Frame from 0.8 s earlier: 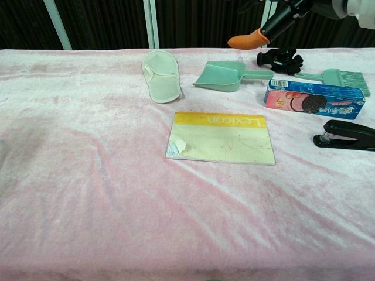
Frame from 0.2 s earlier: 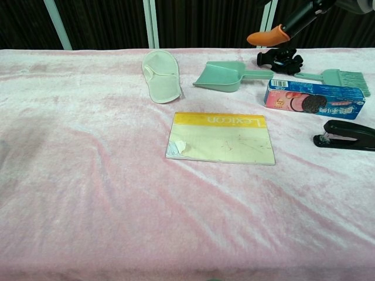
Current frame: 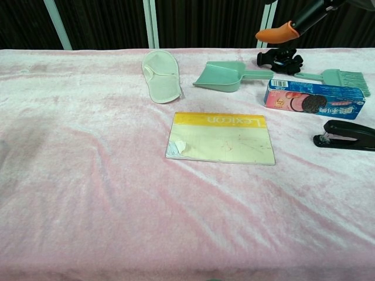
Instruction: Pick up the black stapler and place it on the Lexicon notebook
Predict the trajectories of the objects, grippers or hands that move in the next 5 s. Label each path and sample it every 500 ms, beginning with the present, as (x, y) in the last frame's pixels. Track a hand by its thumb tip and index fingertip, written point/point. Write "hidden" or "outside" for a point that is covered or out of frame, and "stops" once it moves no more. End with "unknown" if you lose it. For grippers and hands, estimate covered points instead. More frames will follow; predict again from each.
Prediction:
black stapler: (348, 136) (348, 136) (348, 136) (348, 136) (348, 136) (348, 136) (337, 124) (317, 114) (258, 113) (227, 122) (224, 125)
five-fingered robot hand: (256, 36)/(265, 2) (290, 56)/(278, 12) (343, 96)/(323, 54) (361, 127)/(345, 97) (348, 136)/(337, 115) (343, 137)/(335, 122) (330, 125)/(323, 110) (308, 113)/(301, 99) (248, 110)/(244, 97) (216, 119)/(214, 106) (213, 123)/(210, 111)

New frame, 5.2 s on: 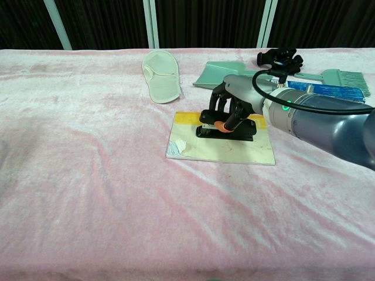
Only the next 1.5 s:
five-fingered robot hand: (215, 124)/(212, 112) (217, 129)/(209, 98) (267, 98)/(251, 46) outside

